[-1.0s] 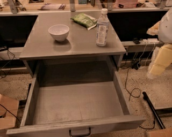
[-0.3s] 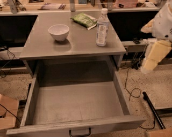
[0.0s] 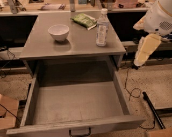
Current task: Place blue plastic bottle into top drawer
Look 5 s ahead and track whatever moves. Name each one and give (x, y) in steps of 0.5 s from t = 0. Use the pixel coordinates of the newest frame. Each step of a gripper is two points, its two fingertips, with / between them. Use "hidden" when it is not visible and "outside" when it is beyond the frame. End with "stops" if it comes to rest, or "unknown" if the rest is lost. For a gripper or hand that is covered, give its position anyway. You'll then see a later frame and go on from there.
clear plastic bottle with blue label: (102, 28) (102, 28) (102, 28) (102, 28) (102, 28) (102, 28) (101, 29) (100, 27) (98, 21) (91, 22) (82, 40)
robot gripper: (137, 64)/(134, 27) (133, 62)/(132, 26) (123, 54)/(128, 22) (115, 47)/(120, 20) (107, 40)/(111, 17) (101, 34)/(105, 16) (97, 32)/(101, 18) (94, 28)/(97, 17) (91, 22)/(93, 11) (81, 23)/(84, 12) (74, 44)/(75, 30)

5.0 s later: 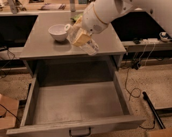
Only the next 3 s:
clear plastic bottle with blue label: (82, 40) (79, 49) (71, 67) (66, 87) (66, 102) (72, 104) (79, 103)
robot gripper: (74, 44)/(75, 30) (69, 54)/(70, 39) (60, 71)/(62, 55) (56, 92)/(57, 76) (58, 108)/(56, 92) (64, 111)/(62, 96) (71, 109)/(70, 96)

